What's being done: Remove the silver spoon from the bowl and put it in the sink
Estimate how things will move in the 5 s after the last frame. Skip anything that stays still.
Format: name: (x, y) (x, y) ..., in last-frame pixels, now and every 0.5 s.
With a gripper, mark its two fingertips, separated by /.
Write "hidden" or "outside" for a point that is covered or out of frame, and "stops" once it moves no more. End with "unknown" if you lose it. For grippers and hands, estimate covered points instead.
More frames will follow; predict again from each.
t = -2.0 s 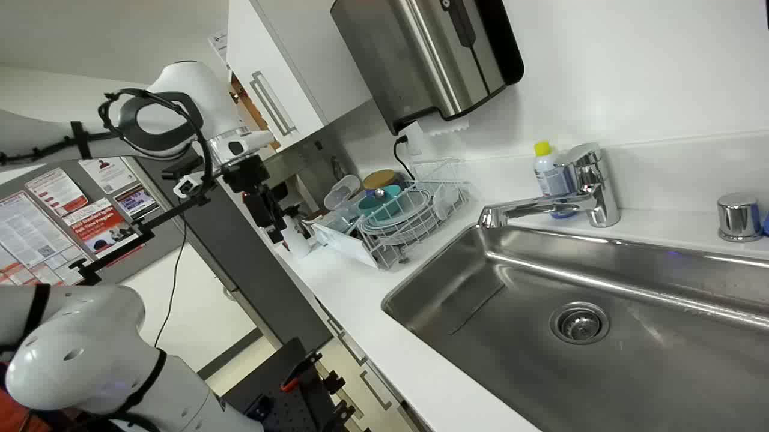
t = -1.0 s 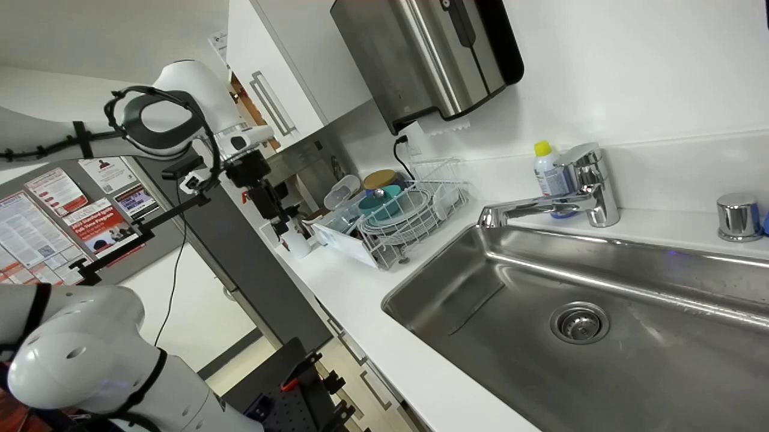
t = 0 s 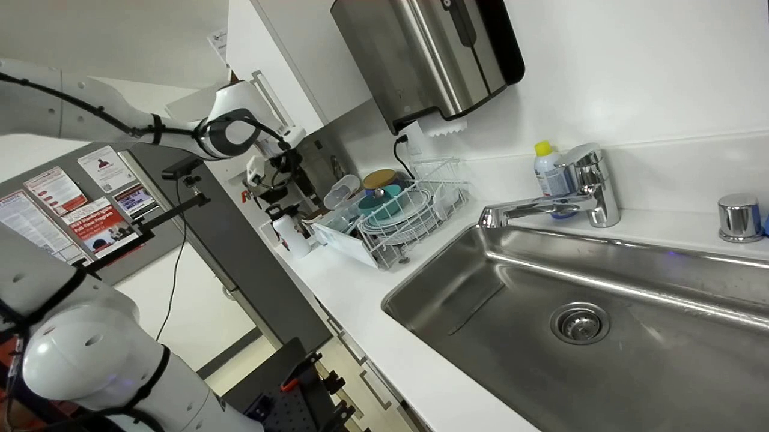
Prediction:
gripper: (319, 202)/(313, 191) (323, 200)/(316, 190) (346, 188)/(333, 185) (359, 183)/(342, 186) (360, 181)/(342, 184) (368, 176)/(349, 180) (371, 184)/(351, 190) (371, 183)/(352, 192) (375, 185)/(355, 196) (377, 186)/(358, 198) (382, 186)/(364, 199)

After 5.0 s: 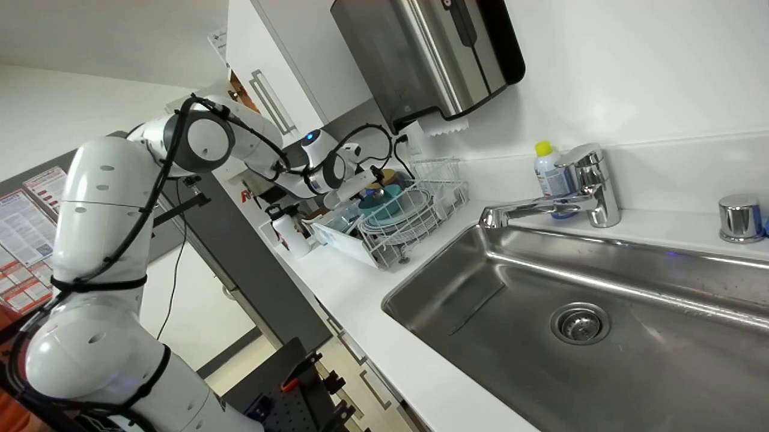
silver spoon: (383, 205) (383, 205) (383, 205) (383, 205) (386, 203) (385, 196) (380, 187) (374, 181) (368, 175) (360, 173) (355, 169)
gripper: (382, 186)/(364, 199) (388, 188)/(370, 201) (393, 192)/(376, 203) (393, 199)/(381, 207) (388, 202)/(386, 203) (386, 197)/(384, 198) (383, 188)/(382, 188) (380, 182)/(378, 183) (373, 175)/(371, 175) (365, 173)/(363, 173) (361, 168)/(359, 168)

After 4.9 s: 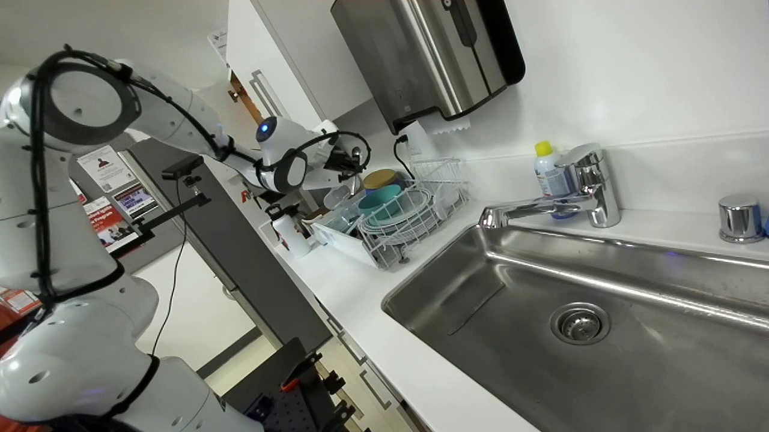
silver spoon: (354, 170) (362, 162) (375, 159) (392, 158) (411, 159) (432, 168) (454, 177) (486, 191) (528, 214) (543, 244) (557, 274)
gripper: (361, 169)/(359, 170) (366, 159)/(365, 160) (380, 172)/(379, 172) (385, 168)/(383, 168) (427, 163)/(426, 163) (463, 177)/(462, 176) (470, 185)/(469, 184) (494, 197)/(494, 195) (542, 226)/(542, 224) (559, 256)/(559, 253) (563, 290)/(563, 287)

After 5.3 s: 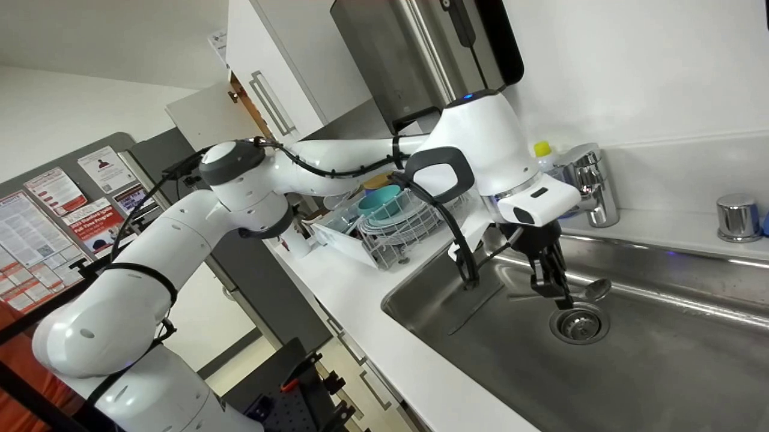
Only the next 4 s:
silver spoon: (567, 294) (573, 319) (555, 335) (560, 342) (561, 332) stops
gripper: (567, 306)/(567, 302) (575, 332)/(575, 329) (560, 346)/(560, 343) (551, 344)/(553, 340) (554, 346)/(563, 322) (560, 334)/(566, 295) (533, 336)/(521, 294) (500, 323)/(480, 286) (454, 307)/(437, 274)

